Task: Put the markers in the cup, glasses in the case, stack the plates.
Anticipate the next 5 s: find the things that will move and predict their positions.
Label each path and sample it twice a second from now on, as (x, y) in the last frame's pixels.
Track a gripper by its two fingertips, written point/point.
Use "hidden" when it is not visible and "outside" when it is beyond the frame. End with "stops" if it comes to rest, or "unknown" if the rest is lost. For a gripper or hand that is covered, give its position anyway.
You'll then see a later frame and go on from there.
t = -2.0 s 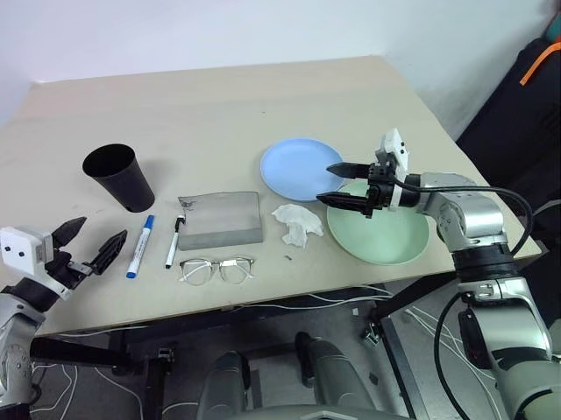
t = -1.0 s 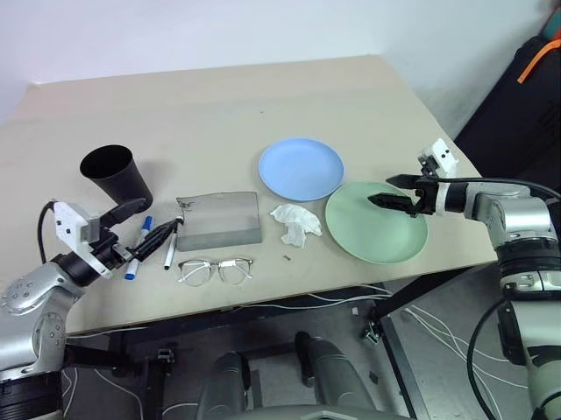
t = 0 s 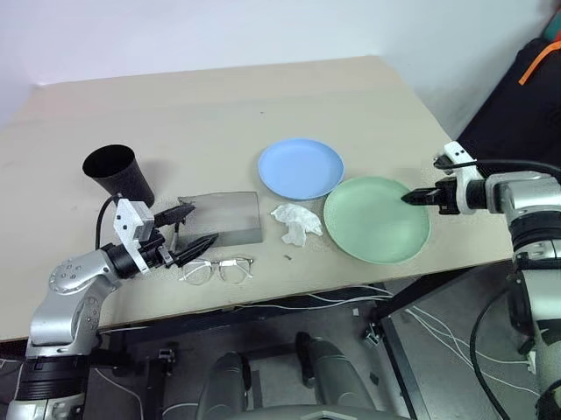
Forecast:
green plate: (377, 220) (374, 199) (323, 149) (310, 157) (297, 165) (292, 167) (288, 167) stops
crumpled white tissue: (296, 224) (295, 223) (296, 224) (296, 224) (296, 224) (294, 223) (289, 222) (288, 221) (284, 215) (291, 133) (296, 163)
gray glasses case: (219, 220) (216, 220) (219, 221) (219, 221) (218, 221) (216, 221) (212, 221) (210, 223) stops
black-capped marker: (173, 243) (171, 243) (173, 244) (172, 244) (172, 244) (170, 245) (167, 246) (164, 248) stops
left gripper: (195, 206)/(219, 234) (195, 207)/(219, 234) (195, 202)/(220, 228) (193, 204)/(219, 230) (191, 206)/(218, 232) (188, 204)/(214, 230) (182, 202)/(209, 228) (181, 202)/(207, 227) (179, 201)/(206, 227) (169, 198)/(198, 223) (162, 203)/(193, 228)
right gripper: (406, 196)/(401, 199) (405, 170)/(401, 171) (362, 136)/(359, 135) (341, 140)/(337, 137) (320, 143)/(316, 139) (307, 166)/(300, 173) (295, 206)/(288, 233) (291, 210)/(282, 238) (295, 216)/(291, 224) (295, 142)/(292, 144) (290, 157)/(285, 161)

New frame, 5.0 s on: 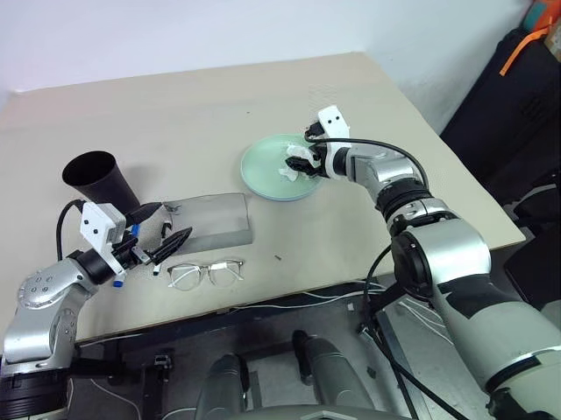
green plate: (284, 166) (286, 166) (281, 165) (276, 164) (274, 164) (273, 164) (271, 165) (272, 164) (271, 164) (265, 165) (260, 166)
crumpled white tissue: (296, 163) (298, 164) (294, 163) (290, 163) (288, 163) (288, 163) (286, 164) (287, 163) (286, 163) (280, 164) (275, 164)
clear-framed glasses: (205, 274) (207, 272) (203, 275) (198, 277) (196, 278) (195, 277) (174, 264) (149, 227) (160, 206) (171, 218) (182, 230)
gray glasses case: (208, 224) (209, 223) (204, 224) (198, 225) (195, 225) (194, 225) (192, 225) (192, 226) (191, 227) (186, 229) (181, 230)
blue-capped marker: (127, 254) (129, 252) (123, 255) (116, 258) (114, 259) (114, 258) (113, 259) (112, 260) (109, 262) (104, 263) (99, 263)
black-capped marker: (161, 249) (163, 247) (158, 249) (152, 252) (150, 253) (149, 252) (149, 251) (148, 252) (145, 254) (140, 254) (135, 255)
left gripper: (162, 203)/(193, 228) (142, 207)/(174, 230) (127, 227)/(157, 253) (113, 247)/(141, 276) (108, 255)/(137, 285) (112, 255)/(142, 285) (116, 255)/(146, 285) (117, 256)/(147, 285) (115, 257)/(146, 286) (115, 254)/(146, 283) (114, 252)/(146, 280)
right gripper: (290, 157)/(285, 161) (237, 183)/(227, 206) (219, 216)/(212, 238) (202, 249)/(196, 270) (197, 266)/(193, 282) (204, 268)/(201, 277) (186, 255)/(184, 259) (166, 221)/(164, 226) (175, 199)/(172, 209) (187, 202)/(183, 223) (198, 206)/(193, 237)

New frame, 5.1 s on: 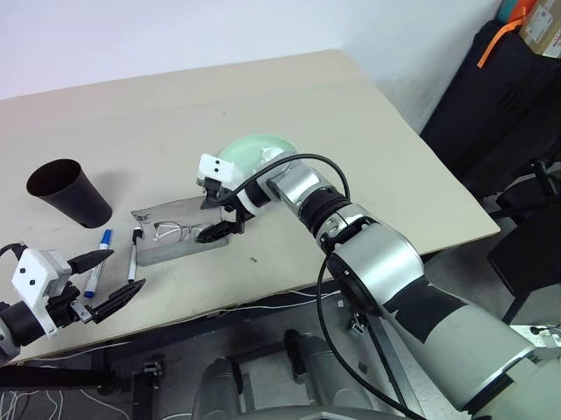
left gripper: (114, 251)/(146, 279) (123, 229)/(148, 250) (135, 205)/(150, 217) (146, 180)/(153, 184) (148, 201)/(154, 204) (154, 229)/(160, 234) (153, 224)/(158, 229) (106, 221)/(114, 223) (72, 232)/(81, 230) (71, 237)/(86, 235) (68, 246)/(93, 243)
right gripper: (200, 207)/(195, 240) (213, 193)/(206, 219) (238, 188)/(231, 206) (262, 183)/(257, 192) (263, 189)/(257, 198) (266, 191)/(259, 200) (263, 195)/(258, 206) (261, 199)/(254, 215) (255, 188)/(243, 219) (255, 190)/(241, 222) (256, 197)/(240, 228)

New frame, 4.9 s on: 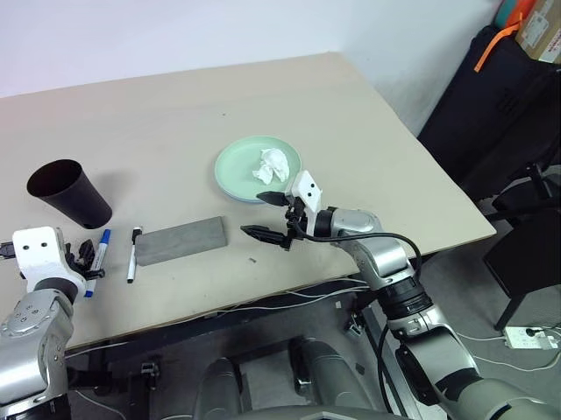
green plate: (259, 167) (259, 167) (258, 167) (258, 167) (258, 167) (264, 167) stops
crumpled white tissue: (273, 165) (273, 165) (272, 165) (272, 165) (272, 165) (278, 165) stops
gray glasses case: (181, 241) (181, 241) (181, 241) (181, 241) (181, 241) (186, 238) stops
blue-capped marker: (97, 262) (97, 262) (97, 263) hidden hidden hidden (66, 120) (74, 142) (82, 164) (93, 171) (84, 177)
black-capped marker: (134, 255) (134, 255) (133, 255) (133, 255) (133, 255) (138, 252) (144, 249) stops
left gripper: (69, 243)/(90, 240) (61, 258)/(105, 257) (65, 261)/(108, 260) outside outside outside (60, 129)/(74, 127) (52, 137)/(78, 136) (44, 145)/(83, 144) (38, 161)/(97, 161) (49, 195)/(114, 194)
right gripper: (256, 196)/(240, 228) (254, 199)/(238, 231) (255, 199)/(238, 230) (251, 200)/(236, 232) (248, 201)/(234, 234) (251, 196)/(237, 229) (260, 191)/(244, 222) (262, 189)/(244, 220) (263, 186)/(245, 218) (263, 182)/(244, 213) (262, 175)/(243, 202)

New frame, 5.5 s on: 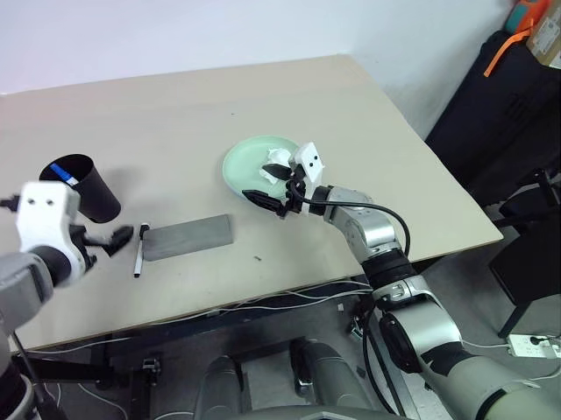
green plate: (266, 167) (266, 167) (271, 167) (269, 166) (273, 166) (277, 166) (270, 166) (271, 165) (274, 165) stops
crumpled white tissue: (278, 165) (278, 165) (283, 165) (282, 165) (286, 165) (290, 164) (283, 164) (284, 164) stops
gray glasses case: (188, 237) (188, 237) (195, 235) (195, 236) (200, 234) (224, 228) (217, 229) (218, 228) stops
blue-capped marker: (75, 182) (75, 182) (86, 186) (82, 186) (87, 182) (93, 179) (84, 184) (85, 183) hidden (88, 181) (90, 180)
black-capped marker: (140, 250) (140, 250) (150, 249) (148, 250) (153, 249) (158, 246) (162, 247) (143, 215) (117, 116) (52, 106) (47, 137)
left gripper: (60, 230)/(131, 228) (89, 249)/(144, 248) (107, 238)/(159, 234) (75, 239)/(131, 236) (104, 248)/(157, 247) (133, 243)/(184, 243) (160, 244)/(168, 245) (138, 213)/(147, 213) (110, 118)/(123, 117) (44, 107)/(58, 104) (40, 137)/(53, 135)
right gripper: (261, 167)/(242, 192) (266, 169)/(247, 193) (273, 171)/(252, 196) (273, 171)/(252, 196) (273, 171)/(252, 196) (275, 173)/(254, 198) (275, 173)/(254, 198) (273, 176)/(252, 201) stops

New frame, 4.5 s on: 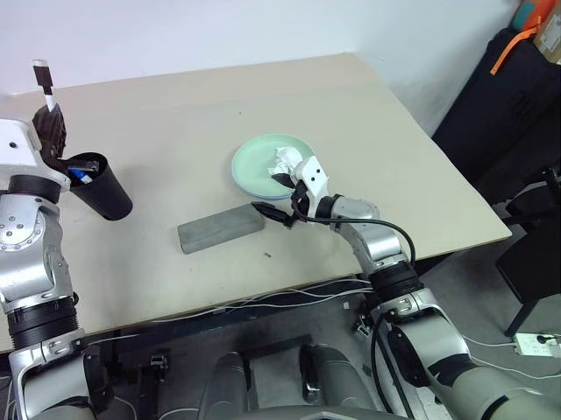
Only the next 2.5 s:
black-capped marker: (52, 106) (47, 137) (65, 155) (84, 170) (96, 177) (103, 182)
left gripper: (44, 107)/(58, 104) (40, 137)/(53, 135) (60, 156)/(70, 154) (68, 168)/(96, 172) (83, 184)/(121, 194) (102, 200)/(144, 212)
right gripper: (271, 177)/(251, 203) (272, 176)/(252, 202) (275, 176)/(256, 204) (278, 170)/(261, 197) (280, 163)/(265, 189) (282, 162)/(269, 186)

